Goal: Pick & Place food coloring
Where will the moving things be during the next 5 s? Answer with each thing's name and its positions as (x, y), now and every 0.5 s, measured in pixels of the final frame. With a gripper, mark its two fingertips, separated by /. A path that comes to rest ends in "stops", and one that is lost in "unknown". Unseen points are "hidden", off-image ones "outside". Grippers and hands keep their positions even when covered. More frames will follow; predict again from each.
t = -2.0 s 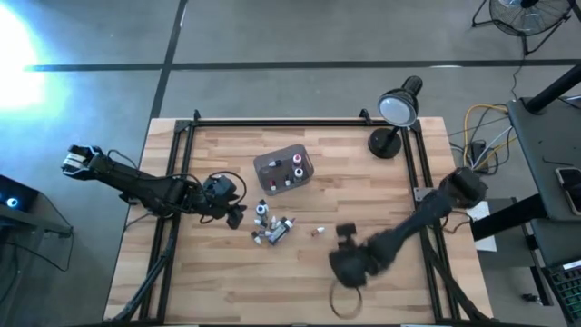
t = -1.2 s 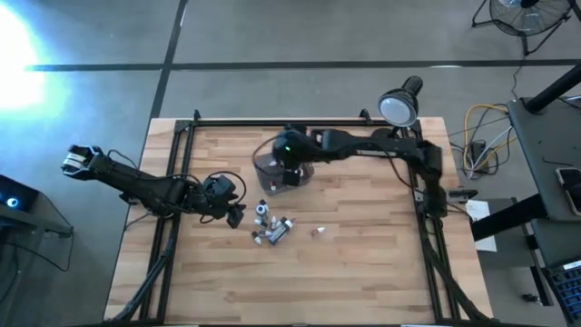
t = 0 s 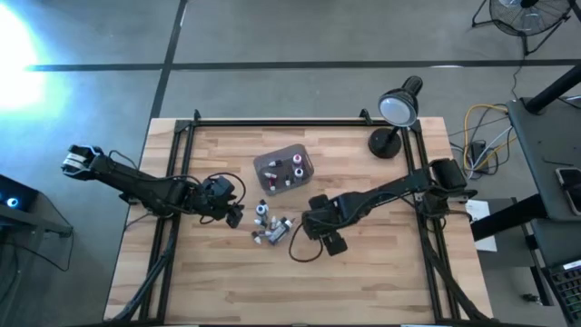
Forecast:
small dark food coloring bottle: (256, 238) (256, 238) (256, 238) (256, 238) (256, 238) (256, 238) (256, 238) hidden hidden hidden (231, 235)
large blue food coloring bottle: (262, 211) (262, 211) (262, 211) (262, 211) (262, 211) (262, 211) (262, 210) (263, 208) (265, 207) (271, 205) (282, 199)
robot's left gripper: (238, 198)/(244, 205) (238, 198)/(244, 205) (238, 197)/(245, 203) (238, 195)/(245, 201) (245, 215)/(249, 224) (254, 238)/(251, 250) (259, 237)/(254, 248) (260, 233)/(257, 241) (255, 230)/(253, 235) (253, 235)/(251, 241) (249, 216)/(252, 221)
robot's right gripper: (322, 238)/(317, 224) (324, 238)/(320, 227) (316, 229)/(315, 226) (283, 178)/(284, 174) (301, 194)/(301, 177) (323, 214)/(322, 199) (331, 217)/(334, 202) stops

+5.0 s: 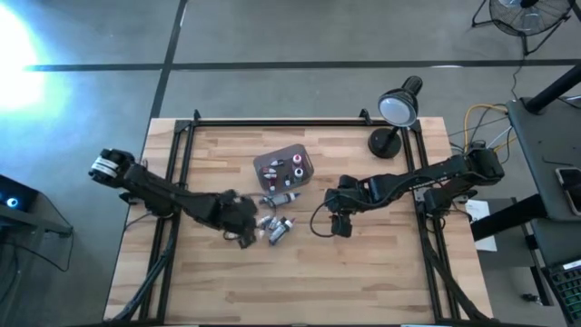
small dark food coloring bottle: (231, 235) hidden hidden hidden hidden hidden hidden hidden hidden hidden (270, 170)
robot's left gripper: (249, 216)/(252, 221) (238, 245)/(236, 251) (232, 234)/(231, 240) (234, 232)/(233, 238) (229, 232)/(226, 238) (226, 233)/(224, 238) (228, 235)/(227, 238) (256, 200)/(258, 203) (276, 156)/(279, 158) (270, 189)/(273, 198) (258, 224)/(265, 228)
robot's right gripper: (330, 217)/(333, 203) (331, 217)/(332, 202) (331, 217)/(332, 202) (330, 217)/(332, 202) (330, 216)/(332, 201) (330, 216)/(332, 201) (331, 216)/(333, 201) (330, 206)/(334, 193) (336, 201)/(341, 189) (333, 210)/(334, 196) (325, 210)/(329, 197)

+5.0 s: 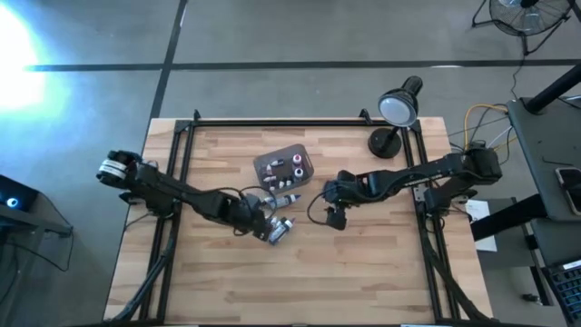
robot's left gripper: (258, 224)/(265, 228) (257, 230)/(265, 233) (257, 230)/(259, 231) (258, 177)/(259, 177) (267, 169)/(273, 172) (252, 209)/(261, 211) (261, 215)/(270, 215) (260, 212)/(268, 212) (258, 213)/(263, 213) (259, 214)/(263, 217) (265, 223)/(265, 229)
robot's right gripper: (325, 210)/(329, 197) (328, 211)/(332, 199) (328, 211)/(332, 199) (326, 204)/(331, 193) (327, 203)/(333, 192) (327, 202)/(332, 190) (327, 198)/(332, 187) stops

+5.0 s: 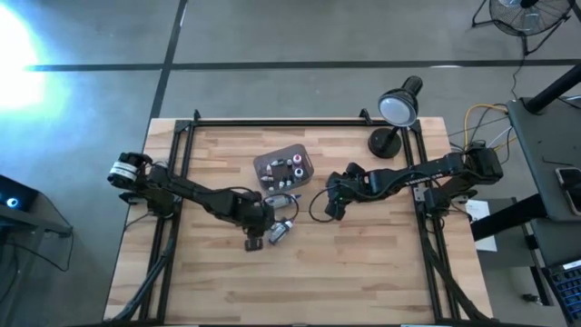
robot's left gripper: (265, 223)/(265, 229) (264, 223)/(262, 228) (266, 226)/(263, 231) (262, 225)/(260, 230) (261, 227)/(260, 230) (258, 225)/(257, 229) (255, 226)/(255, 227) (270, 201)/(270, 201) (281, 159)/(284, 164) (277, 186)/(280, 195) (268, 228)/(273, 235)
robot's right gripper: (329, 196)/(335, 185) (330, 196)/(335, 185) (330, 197)/(336, 186) (331, 197)/(337, 186) (331, 197)/(337, 186) (332, 197)/(338, 186) (333, 197)/(338, 186) (326, 193)/(332, 183) (327, 192)/(333, 182) (314, 212)/(313, 199) (301, 227)/(296, 215)

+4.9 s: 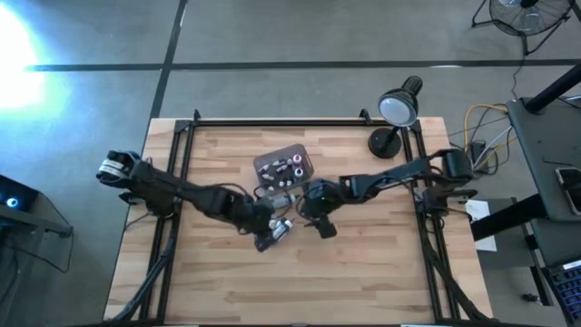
large red-tipped food coloring bottle: (281, 232) (281, 232) (281, 232) (281, 232) (281, 231) (292, 219) hidden hidden (370, 255) stops
robot's left gripper: (268, 223)/(272, 231) (268, 239)/(275, 244) (268, 242)/(275, 246) (267, 240)/(274, 244) (264, 238)/(271, 243) (262, 242)/(268, 248) (247, 223)/(253, 231) (239, 218)/(245, 225) (234, 213)/(239, 221) stops
robot's right gripper: (304, 226)/(300, 214) (295, 231)/(289, 220) (293, 231)/(287, 220) (291, 233)/(286, 222) (293, 230)/(290, 224) (303, 221)/(301, 215) (349, 207)/(350, 200) (363, 238)/(368, 233) (376, 260)/(383, 255) (371, 253)/(378, 246) (367, 253)/(377, 241)

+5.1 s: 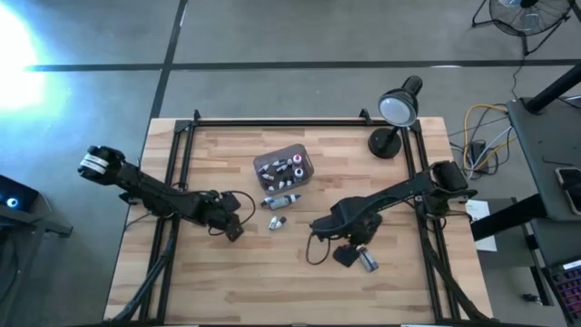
large red-tipped food coloring bottle: (367, 258) (366, 257) (366, 258) hidden hidden hidden hidden hidden hidden (273, 165) (273, 165)
robot's left gripper: (235, 213)/(240, 220) (236, 215)/(241, 222) (236, 216)/(241, 223) (233, 218)/(239, 224) (229, 222)/(235, 228) (228, 223)/(235, 228) (225, 223)/(231, 229) stops
robot's right gripper: (360, 256)/(369, 243) (353, 249)/(364, 237) (353, 253)/(361, 246) (330, 222)/(335, 218) (275, 164)/(280, 160) (260, 158)/(264, 154) (264, 157)/(268, 153) (263, 162)/(270, 155) (267, 166)/(276, 155) (270, 159)/(279, 142) (305, 223)/(304, 206)

